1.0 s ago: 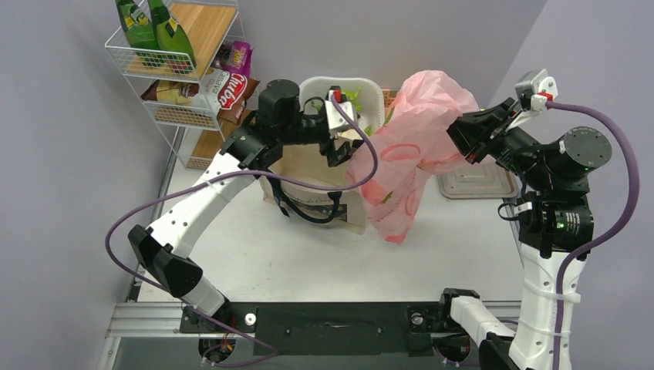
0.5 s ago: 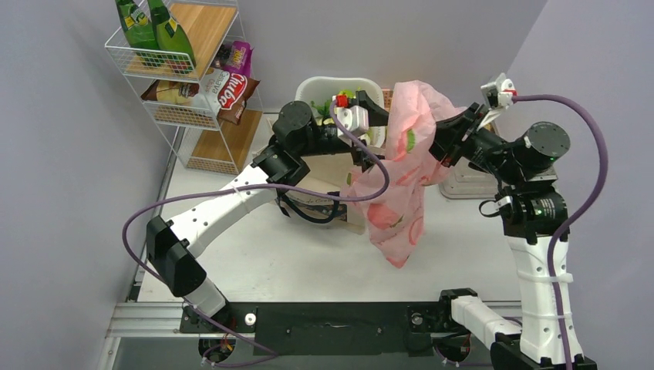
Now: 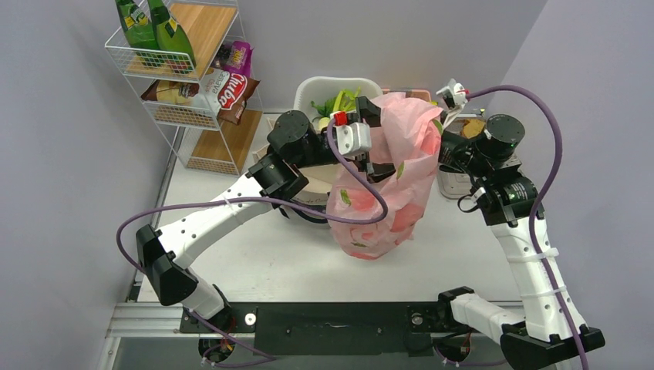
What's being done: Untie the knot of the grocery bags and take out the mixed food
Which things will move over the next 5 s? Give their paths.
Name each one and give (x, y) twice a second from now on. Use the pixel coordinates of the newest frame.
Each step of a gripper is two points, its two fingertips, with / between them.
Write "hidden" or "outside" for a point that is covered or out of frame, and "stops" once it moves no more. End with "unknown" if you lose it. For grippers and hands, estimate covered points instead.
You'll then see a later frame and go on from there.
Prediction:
pink plastic grocery bag: (387, 177) (377, 153) (389, 131) (388, 131) (383, 134) (379, 129) (368, 123) (349, 124) (319, 121) (317, 156) (317, 174)
robot's left gripper: (411, 122)/(416, 163) (386, 119)/(387, 122) (371, 60)/(374, 61) (401, 116)/(402, 118) (398, 140)/(398, 146) (318, 108)/(329, 136) (368, 113)/(382, 147) (365, 106)/(376, 129) (323, 106)/(325, 109) (332, 136)/(333, 139) (327, 172)/(326, 174)
robot's right gripper: (380, 144)/(381, 142) (432, 111)/(451, 107) (387, 160)/(411, 136) (378, 137)/(407, 107) (368, 140)/(376, 127) (390, 127)/(392, 124) (370, 119)/(372, 117) (356, 134)/(357, 133) (382, 125)/(388, 124) (392, 129)/(406, 128) (393, 145)/(409, 141)

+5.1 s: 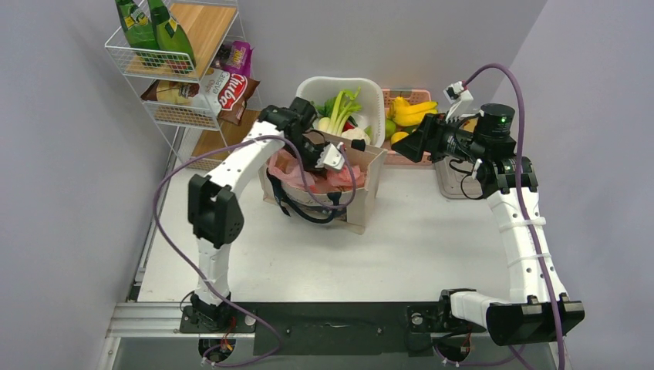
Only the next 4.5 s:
robot's left gripper: (328, 177)/(327, 179) (331, 187)/(320, 204) (332, 140)/(325, 167) (335, 163)/(334, 168) (341, 148)/(338, 165) (312, 135)/(311, 158) (323, 177)/(321, 181) (330, 140)/(325, 168) (277, 104)/(292, 131) (199, 153)/(228, 156)
robot's right gripper: (394, 145)/(409, 142) (395, 148)/(411, 143) (390, 146)/(408, 141) (370, 153)/(386, 144) (352, 165)/(357, 160) (354, 165)/(356, 164) (372, 154)/(386, 148) (374, 149)/(390, 142) (379, 140)/(400, 132) (435, 165)/(464, 166)

